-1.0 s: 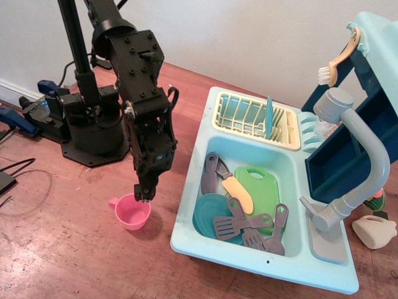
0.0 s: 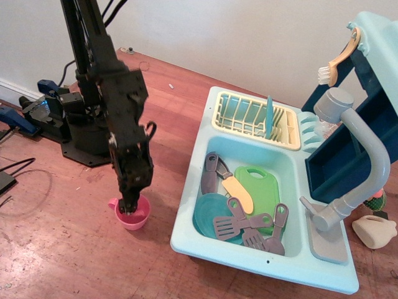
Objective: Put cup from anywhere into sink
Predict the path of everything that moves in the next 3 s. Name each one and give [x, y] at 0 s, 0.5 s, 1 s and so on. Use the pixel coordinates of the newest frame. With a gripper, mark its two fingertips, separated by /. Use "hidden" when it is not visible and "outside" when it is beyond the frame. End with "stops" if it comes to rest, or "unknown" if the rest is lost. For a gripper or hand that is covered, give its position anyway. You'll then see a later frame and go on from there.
pink cup: [132, 211] [131, 215] [136, 222] [145, 177] [198, 184] [202, 177] [218, 166]
robot gripper: [129, 214]/[123, 212] [133, 233]/[127, 223] [139, 234]/[132, 217] [148, 190]/[141, 172] [203, 201]/[190, 178] [208, 192]/[194, 173] [228, 179]/[210, 164]

